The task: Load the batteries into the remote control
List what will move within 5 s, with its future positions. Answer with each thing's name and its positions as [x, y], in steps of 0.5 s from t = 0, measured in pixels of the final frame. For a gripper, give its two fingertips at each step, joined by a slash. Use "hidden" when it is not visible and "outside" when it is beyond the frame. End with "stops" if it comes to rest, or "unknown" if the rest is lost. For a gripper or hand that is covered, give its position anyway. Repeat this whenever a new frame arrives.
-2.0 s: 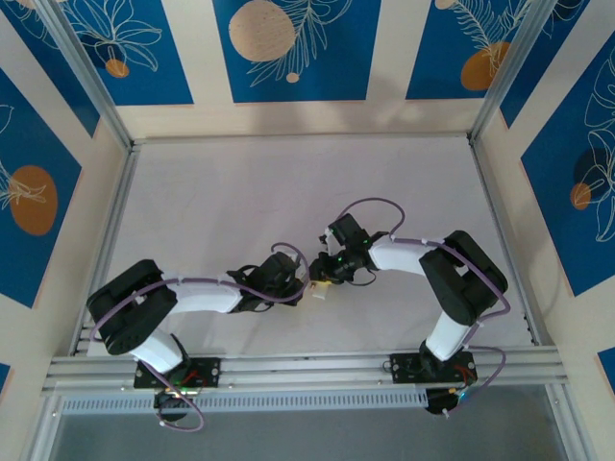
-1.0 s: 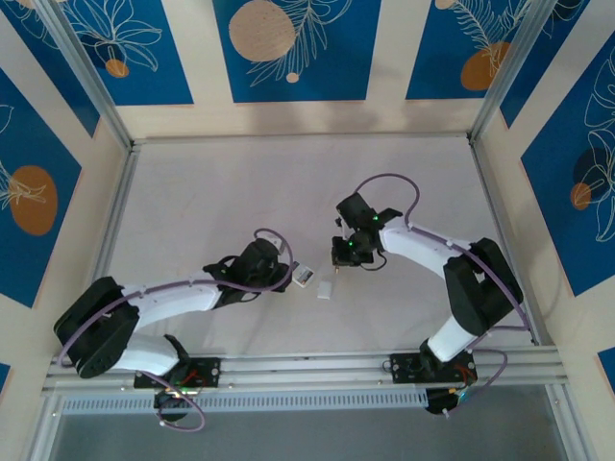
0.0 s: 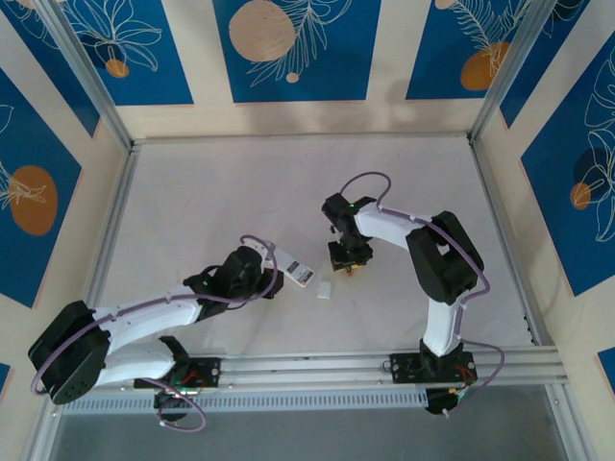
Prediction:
black and copper battery: [350, 272] [326, 279] [325, 278] [325, 278] [325, 278] [325, 277] [325, 276] hidden hidden hidden hidden
robot's left gripper: [276, 275]/[281, 276] [275, 277]/[280, 278] [276, 277]/[281, 278] [277, 277]/[282, 278] [280, 275]/[286, 276] [295, 268]/[300, 269] [315, 262]/[323, 266] [327, 264]/[333, 271] [328, 271]/[333, 278] [330, 273]/[331, 274] [321, 269]/[321, 269]
robot's right gripper: [340, 269]/[351, 267] [324, 270]/[335, 268] [329, 290]/[333, 290] [332, 293]/[334, 293] [334, 287]/[336, 288] [336, 280]/[339, 281] [348, 271]/[355, 273] [364, 272]/[374, 277] [364, 275]/[375, 281] [361, 272]/[374, 280] [346, 270]/[365, 279]

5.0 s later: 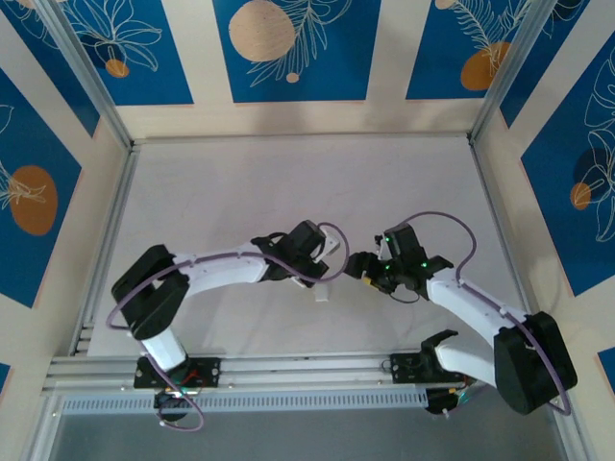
robot's left gripper: [321, 268]/[321, 268] [310, 262]/[310, 262] [310, 264]/[310, 264] [308, 268]/[308, 268] [308, 268]/[309, 269] [299, 266]/[310, 272] [282, 276]/[305, 271] [288, 281]/[309, 269] [295, 278]/[313, 266] [293, 277]/[311, 264] [278, 269]/[295, 255]
robot's right gripper: [346, 270]/[365, 279] [328, 266]/[355, 277] [329, 266]/[356, 276] [329, 266]/[356, 277] [329, 267]/[356, 278] [328, 268]/[355, 278] [328, 258]/[356, 268] [334, 250]/[360, 260] [337, 254]/[363, 264] [332, 258]/[350, 265] [311, 247]/[327, 254]

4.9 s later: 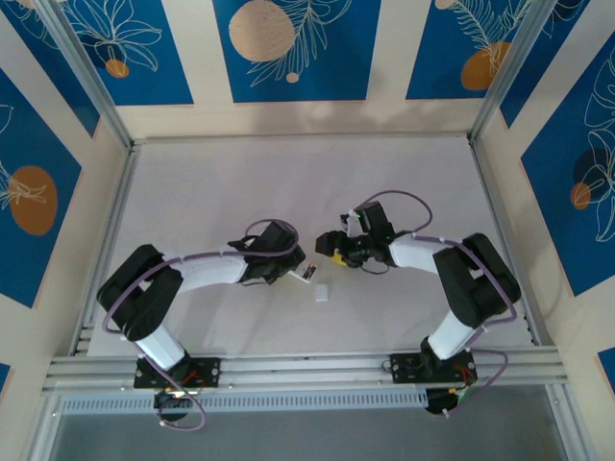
robot's left gripper: [280, 270]/[298, 257] [277, 267]/[295, 255] [280, 262]/[295, 253] [284, 251]/[298, 242] [280, 254]/[300, 248] [288, 270]/[307, 266] [290, 280]/[308, 275] stops
robot's right gripper: [315, 249]/[331, 257] [301, 252]/[316, 258] [312, 254]/[325, 261] [316, 254]/[328, 261] [326, 248]/[339, 256] [329, 252]/[343, 260] [329, 254]/[347, 263] [329, 255]/[349, 266] [327, 255]/[349, 266] stops

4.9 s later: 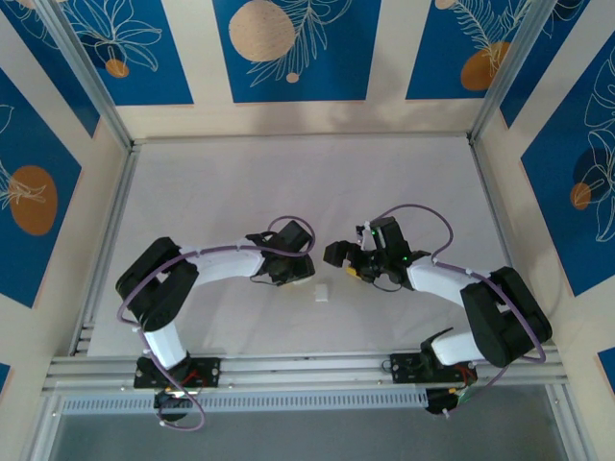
robot's right gripper: [324, 257]/[346, 268] [324, 257]/[346, 268] [324, 258]/[346, 269] [324, 258]/[346, 269] [322, 260]/[344, 270] [321, 260]/[343, 270] [322, 260]/[343, 270] [321, 259]/[343, 270] [321, 259]/[343, 270] [321, 260]/[342, 270] [323, 274]/[323, 274]

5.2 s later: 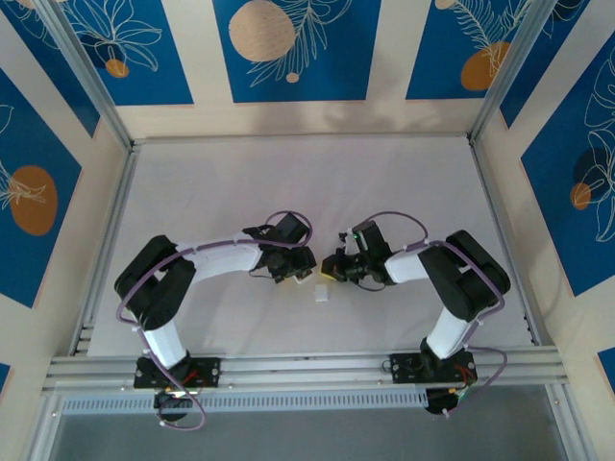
robot's left gripper: [290, 274]/[309, 265] [290, 275]/[309, 267] [291, 275]/[307, 268] [290, 276]/[306, 269] [290, 276]/[306, 270] [288, 276]/[308, 270] [286, 275]/[308, 268] [278, 264]/[297, 257] [280, 268]/[296, 261] stops
robot's right gripper: [320, 270]/[320, 270] [313, 270]/[313, 270] [313, 270]/[313, 270] [313, 270]/[313, 270] [313, 270]/[313, 270] [314, 269]/[314, 270] [316, 269]/[318, 270] [310, 264]/[315, 267] [307, 268]/[312, 270] stops

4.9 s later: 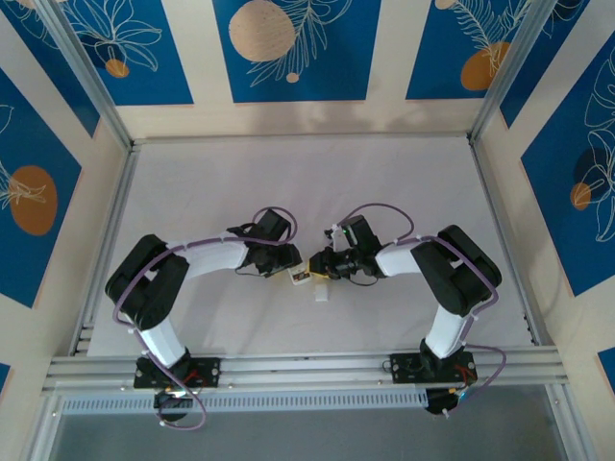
robot's left gripper: [281, 268]/[295, 262] [281, 268]/[296, 262] [281, 268]/[296, 262] [281, 268]/[296, 262] [281, 277]/[293, 272] [289, 279]/[298, 275] [287, 279]/[297, 275] [287, 277]/[297, 273] [285, 275]/[294, 272] [291, 266]/[298, 268] [293, 268]/[300, 272]
robot's right gripper: [307, 270]/[312, 271] [308, 271]/[312, 272] [308, 271]/[312, 272] [303, 273]/[314, 275] [305, 268]/[313, 270] [306, 270]/[313, 271] [306, 270]/[312, 272] [306, 270]/[312, 272] [304, 267]/[314, 270] [314, 266]/[324, 269] [319, 269]/[328, 272]

